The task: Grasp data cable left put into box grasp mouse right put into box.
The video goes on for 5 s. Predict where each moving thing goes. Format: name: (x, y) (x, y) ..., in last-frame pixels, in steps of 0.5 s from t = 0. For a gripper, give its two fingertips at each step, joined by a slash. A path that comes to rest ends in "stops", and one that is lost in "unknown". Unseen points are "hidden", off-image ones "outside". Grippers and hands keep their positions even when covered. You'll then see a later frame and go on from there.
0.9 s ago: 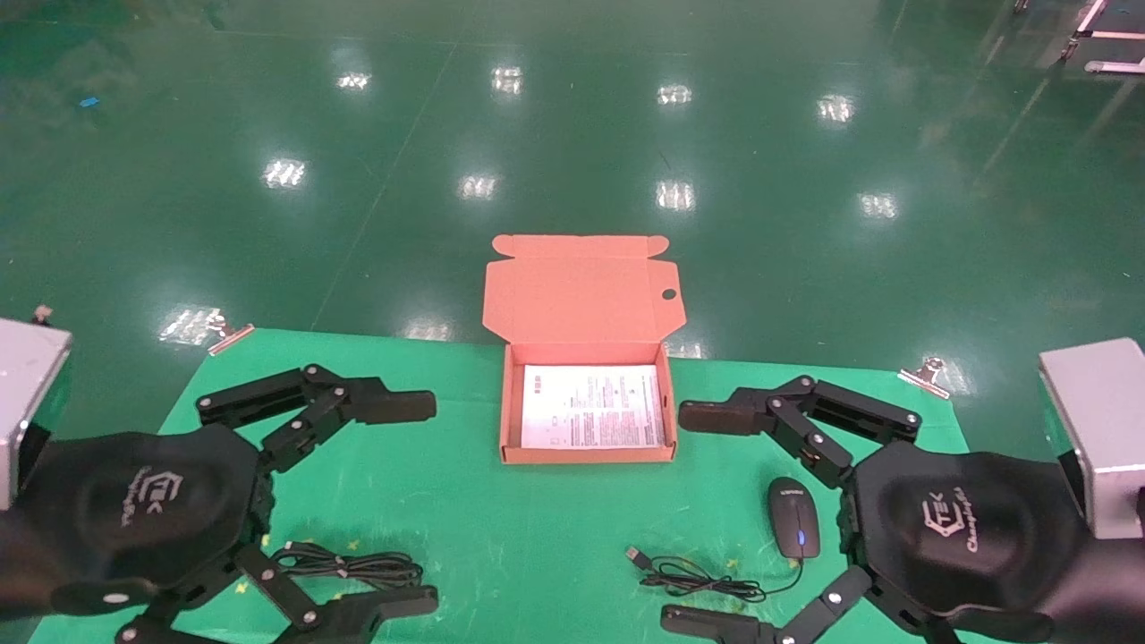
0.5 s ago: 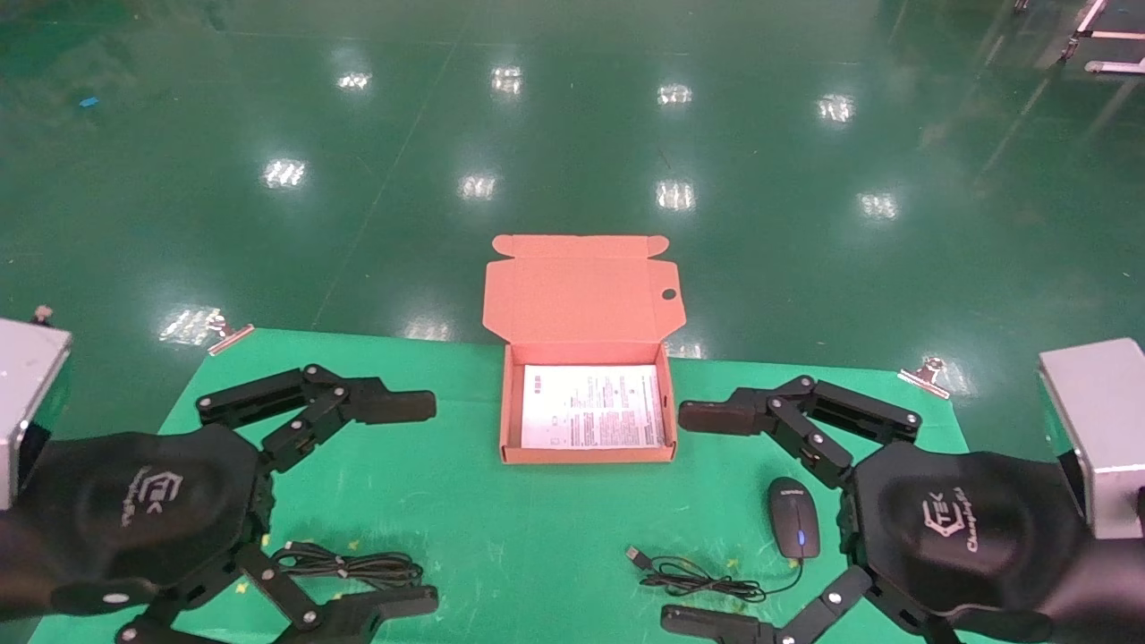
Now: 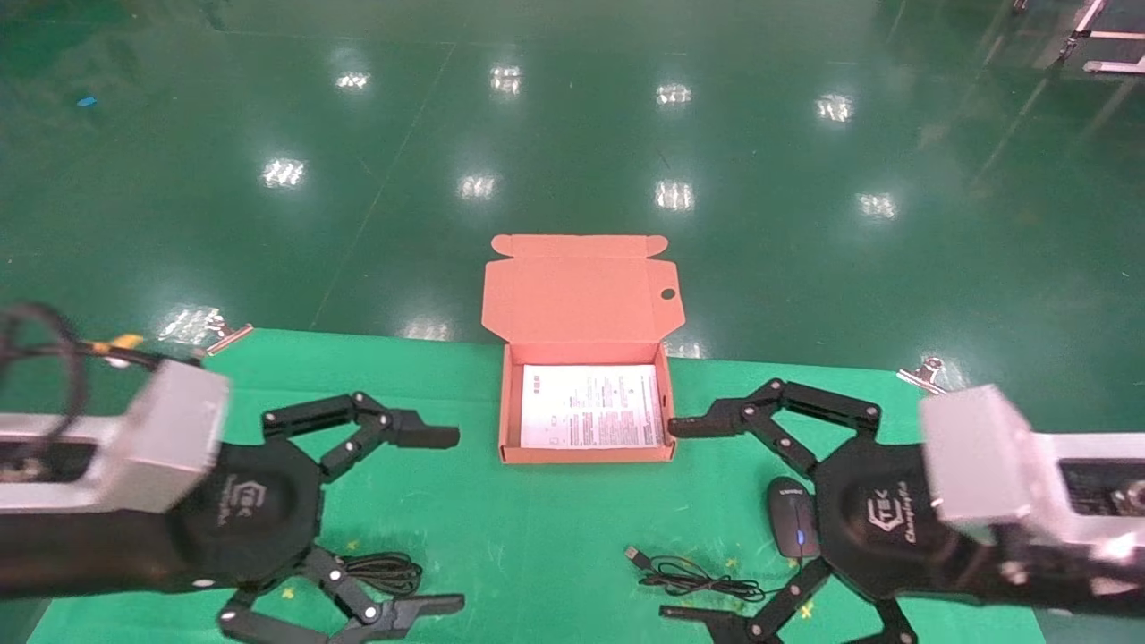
coiled black data cable: (347, 567) (347, 567) (347, 567) (347, 567) (347, 567) (347, 567) (347, 567) (350, 565) (332, 523) (366, 381) (428, 232)
black wired mouse: (793, 517) (793, 517) (793, 517) (793, 517) (793, 517) (793, 517) (793, 517) (793, 517) (796, 494) (739, 373) (638, 257)
robot's left gripper: (444, 604)/(450, 478) (404, 623)/(425, 520) (361, 613)/(391, 529) (346, 613)/(371, 537) (347, 612)/(361, 540) (341, 606)/(353, 536) (344, 602)/(354, 541) (351, 589)/(356, 556) (342, 550)/(344, 538) (384, 353)/(385, 343) (439, 217)/(438, 206)
robot's right gripper: (691, 597)/(684, 467) (747, 581)/(711, 485) (784, 591)/(737, 514) (776, 633)/(739, 555) (752, 640)/(728, 564) (749, 623)/(729, 552) (746, 619)/(729, 556) (738, 604)/(729, 571) (751, 536)/(750, 528) (718, 265)/(719, 261) (614, 135)/(616, 130)

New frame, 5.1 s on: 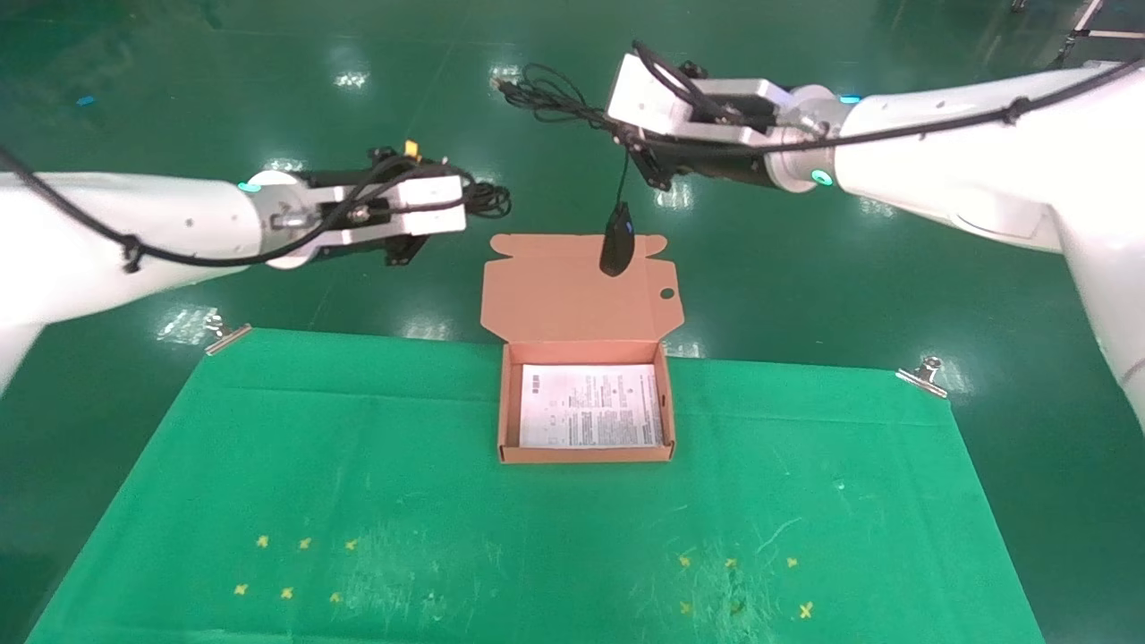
coiled black data cable: (438, 207) (442, 211) (370, 292) (366, 301) (362, 309) (358, 318) (487, 343) (577, 389) (592, 394) (614, 410) (614, 408)
black wired mouse: (617, 241) (621, 247) (585, 331) (577, 363) (568, 395) (560, 428) stops
robot's left gripper: (442, 209)/(441, 198) (431, 233)/(431, 223) (371, 297)/(371, 287) (331, 323)/(331, 313) (333, 324)/(333, 315) (410, 336)/(411, 326) (523, 352)/(523, 343) (560, 381)/(561, 372) (583, 395)/(584, 386) (576, 389)/(577, 373) (544, 338)/(541, 298)
robot's right gripper: (608, 131)/(609, 126) (594, 159)/(595, 154) (573, 235)/(575, 230) (554, 318)/(555, 314) (584, 363)/(586, 359) (614, 357)/(621, 346) (709, 328)/(728, 298) (765, 325)/(795, 279) (790, 330)/(827, 273) (790, 324)/(831, 262) (792, 270)/(832, 200)

